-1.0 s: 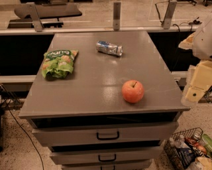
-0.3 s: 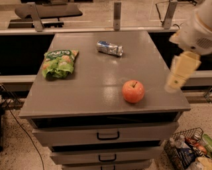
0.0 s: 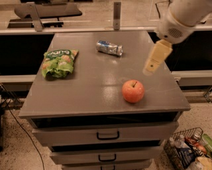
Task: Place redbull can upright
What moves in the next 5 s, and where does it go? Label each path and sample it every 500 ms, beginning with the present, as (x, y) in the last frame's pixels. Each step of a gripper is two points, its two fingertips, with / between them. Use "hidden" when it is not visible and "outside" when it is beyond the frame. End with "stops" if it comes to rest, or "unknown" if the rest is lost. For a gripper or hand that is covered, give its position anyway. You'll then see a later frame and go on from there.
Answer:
silver and blue Red Bull can: (109, 48) (109, 48) (109, 48) (109, 48) (109, 48) (109, 48) (108, 49) (108, 48) (111, 41) (120, 35) (130, 33)
robot gripper with yellow fingers: (146, 73)/(153, 48) (125, 60)/(133, 40) (109, 53)/(117, 36) (101, 53)/(110, 37) (96, 55)/(105, 39) (95, 58)/(105, 42) (97, 56)/(104, 44) (99, 51)/(104, 43) (102, 44)/(106, 36) (110, 37)/(114, 29) (121, 33)/(125, 24)

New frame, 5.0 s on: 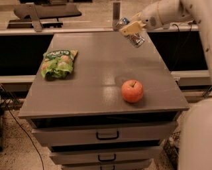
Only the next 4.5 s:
silver and blue Red Bull can: (130, 33) (140, 36) (145, 43) (143, 47) (143, 51) (144, 55) (146, 59) stops
robot gripper with yellow fingers: (121, 33)/(125, 24) (132, 35)/(135, 25) (138, 41)/(141, 32) (137, 45)/(140, 37) (137, 50)/(140, 41) (138, 55)/(140, 44) (138, 60)/(141, 48) (146, 66)/(149, 47) (153, 72)/(157, 45) (161, 70)/(163, 42)

